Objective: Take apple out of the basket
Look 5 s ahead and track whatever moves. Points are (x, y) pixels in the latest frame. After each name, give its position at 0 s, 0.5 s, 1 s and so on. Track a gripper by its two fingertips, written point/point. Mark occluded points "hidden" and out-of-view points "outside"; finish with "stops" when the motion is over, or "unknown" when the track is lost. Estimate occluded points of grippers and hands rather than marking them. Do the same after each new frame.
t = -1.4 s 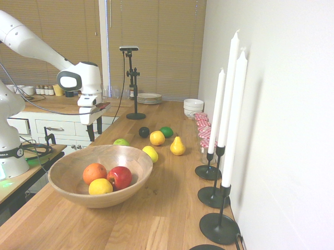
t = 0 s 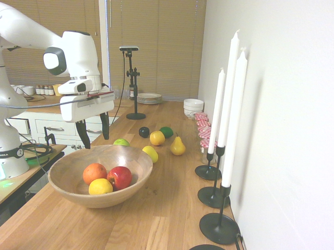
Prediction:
red apple: (120, 178) (120, 178) (118, 179) (118, 178) (117, 179) (121, 151) (127, 132) (133, 113) (132, 122) (132, 131) (131, 137)
yellow lemon: (101, 189) (101, 189) (97, 190) (93, 190) (97, 190) (104, 187) (109, 184) (113, 182) stops
robot gripper: (88, 148)/(106, 139) (102, 170)/(119, 158) (112, 191)/(126, 172) (110, 192)/(125, 176) (112, 191)/(124, 176) (117, 160)/(128, 146) (125, 139)/(132, 129) (133, 118)/(135, 111) (132, 127)/(134, 120) (131, 136)/(134, 128) (130, 143)/(133, 135)

